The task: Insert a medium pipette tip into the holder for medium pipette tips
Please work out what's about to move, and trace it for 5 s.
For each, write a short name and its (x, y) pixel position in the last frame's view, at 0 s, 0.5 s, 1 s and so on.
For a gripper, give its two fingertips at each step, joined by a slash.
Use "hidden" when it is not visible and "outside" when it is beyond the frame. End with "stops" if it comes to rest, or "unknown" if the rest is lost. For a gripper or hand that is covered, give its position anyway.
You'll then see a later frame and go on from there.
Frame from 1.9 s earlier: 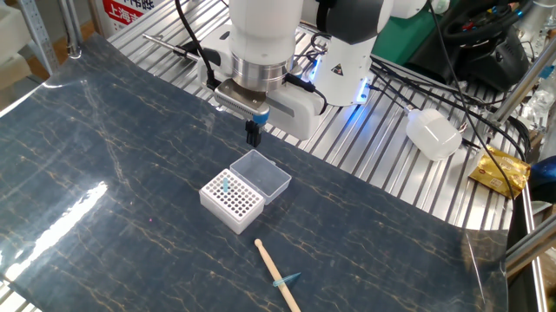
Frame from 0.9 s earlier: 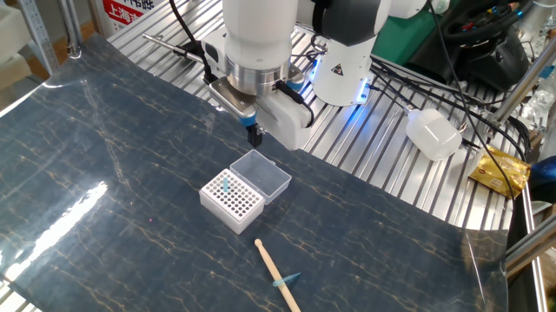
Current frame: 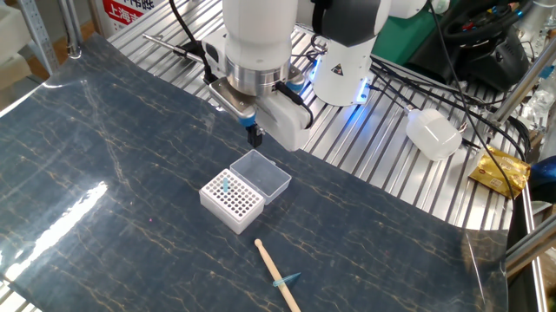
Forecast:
gripper: (255, 143)/(255, 143) (254, 143)/(254, 143) (255, 143)/(255, 143) (255, 144)/(255, 144) (256, 144)/(256, 144) (257, 160)/(257, 160) (260, 184)/(260, 184) (265, 204)/(265, 204) stops

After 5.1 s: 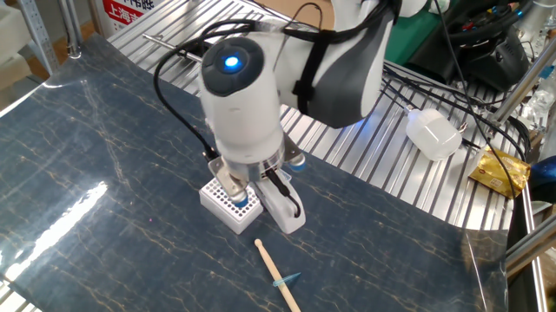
gripper: (267, 206)/(267, 206) (269, 216)/(269, 216) (272, 235)/(272, 235) (274, 250)/(274, 250) (277, 263)/(277, 263) (277, 272)/(277, 272) (277, 277)/(277, 277) (277, 281)/(277, 281) (277, 280)/(277, 280) (279, 278)/(279, 278) (273, 281)/(273, 281)

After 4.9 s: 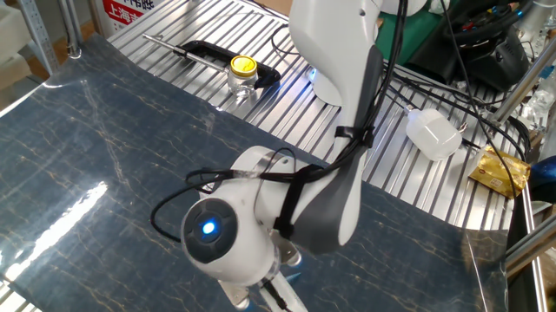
gripper: (275, 279)/(275, 279) (269, 281)/(269, 281) (265, 285)/(265, 285) (265, 286)/(265, 286) (265, 286)/(265, 286) (266, 286)/(266, 286) (267, 286)/(267, 286) (267, 286)/(267, 286) (267, 286)/(267, 286) (255, 268)/(279, 305) (258, 268)/(280, 305)

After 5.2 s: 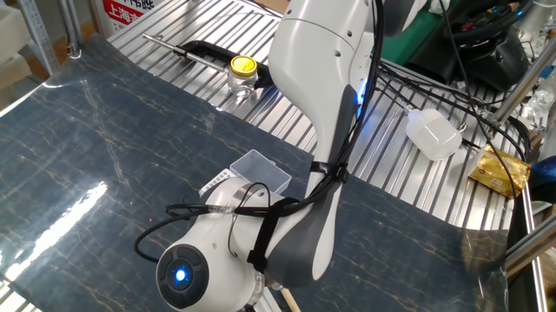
gripper: (258, 268)/(281, 305) (263, 267)/(285, 303) (266, 266)/(287, 303) (267, 266)/(288, 303) (268, 267)/(288, 304) (269, 267)/(289, 304) (269, 267)/(289, 304) (269, 267)/(289, 304) (269, 267)/(289, 304) (278, 284)/(279, 286) (274, 280)/(275, 282)

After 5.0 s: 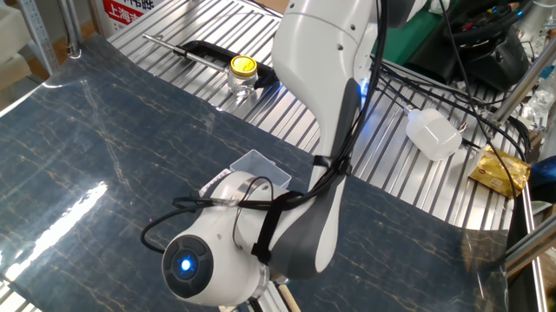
gripper: (274, 280)/(275, 282) (269, 274)/(270, 276) (266, 270)/(267, 272) (259, 265)/(260, 266) (251, 264)/(252, 266) (240, 266)/(241, 267) (238, 267)/(240, 268) (237, 269)/(238, 270) (235, 257)/(236, 258) (230, 239)/(231, 240) (227, 225)/(228, 226)

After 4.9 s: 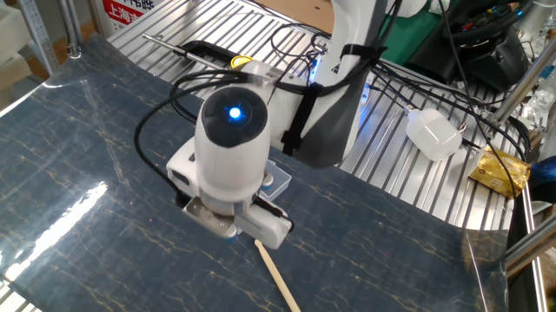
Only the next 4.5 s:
gripper: (226, 227)/(228, 228) (227, 216)/(228, 217) (222, 211)/(224, 212) (223, 209)/(224, 209) (226, 206)/(228, 207) stops

